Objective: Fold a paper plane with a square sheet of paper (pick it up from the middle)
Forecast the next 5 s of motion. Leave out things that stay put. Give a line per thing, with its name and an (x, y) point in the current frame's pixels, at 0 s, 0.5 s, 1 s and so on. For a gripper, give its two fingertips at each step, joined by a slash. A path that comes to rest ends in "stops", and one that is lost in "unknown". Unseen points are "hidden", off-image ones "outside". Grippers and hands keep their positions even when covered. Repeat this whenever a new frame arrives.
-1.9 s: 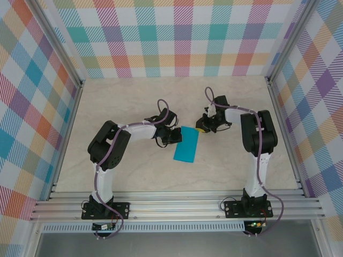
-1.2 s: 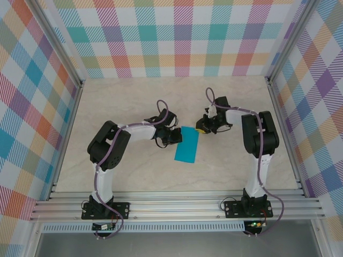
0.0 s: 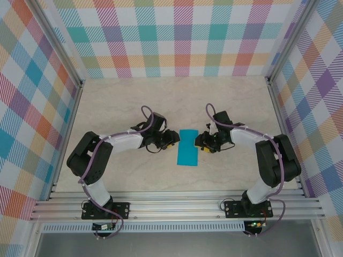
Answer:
robot's left gripper: (174, 143)/(179, 140) (175, 146)/(181, 142) (175, 147)/(181, 143) (175, 147)/(182, 143) (175, 149)/(181, 145) (175, 149)/(181, 145) (176, 151)/(183, 146) (175, 158)/(182, 153) (177, 158)/(183, 154) (178, 159)/(184, 155) (180, 156)/(186, 152)

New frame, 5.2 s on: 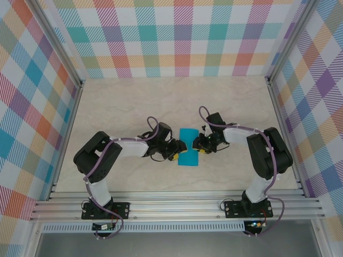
robot's left gripper: (181, 155)/(187, 151) (182, 151)/(186, 147) (183, 147)/(184, 146) (184, 145)/(185, 144) (184, 145)/(185, 144) (184, 145)/(185, 144) (184, 145)/(186, 144) (175, 143)/(182, 138) (181, 155)/(182, 155) (180, 159)/(181, 158) (173, 159)/(174, 158)
robot's right gripper: (193, 148)/(198, 150) (193, 148)/(197, 150) (193, 145)/(199, 147) (182, 157)/(192, 155) (178, 162)/(189, 156) (181, 159)/(187, 156) (186, 157)/(186, 157) (191, 152)/(191, 152) (193, 152)/(193, 152) (192, 154)/(193, 154) (187, 153)/(187, 153)

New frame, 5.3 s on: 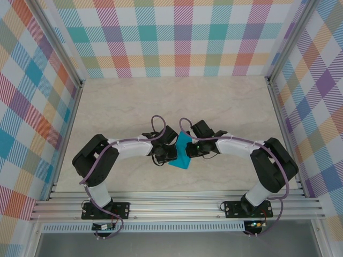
robot's left gripper: (173, 159)/(174, 158) (173, 159)/(174, 158) (172, 159)/(174, 158) (172, 159)/(174, 158) (172, 159)/(174, 158) (172, 159)/(174, 158) (175, 150)/(175, 150) (181, 148)/(181, 148) stops

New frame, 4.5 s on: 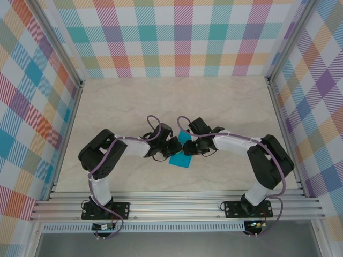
robot's right gripper: (186, 152)/(193, 151) (184, 157)/(185, 157) (180, 157)/(181, 158) (182, 162)/(183, 162) (183, 162)/(184, 162) (183, 164)/(184, 165) (184, 166)/(185, 167) (185, 168)/(186, 168) (188, 170)/(190, 171) (183, 161)/(185, 161) (185, 164)/(186, 164)

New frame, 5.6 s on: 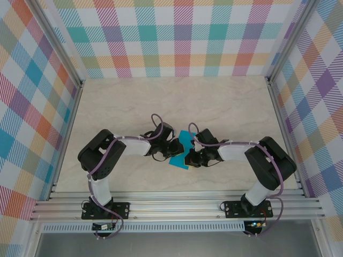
robot's left gripper: (183, 152)/(184, 152) (181, 151)/(182, 151) (179, 148)/(179, 148) (175, 143)/(176, 143) (173, 138)/(174, 138) (181, 148)/(182, 148) (180, 150)/(180, 150) stops
robot's right gripper: (185, 164)/(185, 164) (185, 164)/(186, 164) (186, 164)/(186, 164) (186, 164)/(186, 164) (186, 164)/(186, 164) (186, 164)/(186, 164) (184, 161)/(185, 162) (180, 159)/(181, 159) (184, 167)/(186, 167) (190, 167)/(192, 168) (190, 150)/(195, 152)

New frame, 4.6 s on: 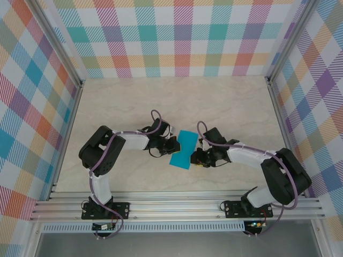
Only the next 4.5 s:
teal folded paper: (184, 149) (183, 149) (183, 149) (183, 149) (183, 148) (184, 143) (198, 137) (205, 138) (203, 144) (194, 147)
robot's left gripper: (180, 150)/(180, 150) (179, 151)/(180, 150) (179, 151)/(180, 150) (178, 150)/(180, 150) (172, 143)/(175, 142) (160, 139)/(163, 137) (149, 138)/(154, 136) (145, 140)/(151, 136) (140, 141)/(147, 137) (139, 143)/(147, 138)
robot's right gripper: (191, 162)/(195, 163) (190, 150)/(195, 153) (186, 151)/(191, 154) (185, 150)/(189, 153) (185, 151)/(188, 153) (187, 147)/(187, 147) (201, 137)/(202, 137) (206, 137)/(206, 137) (202, 145)/(203, 145) (178, 148)/(188, 149)

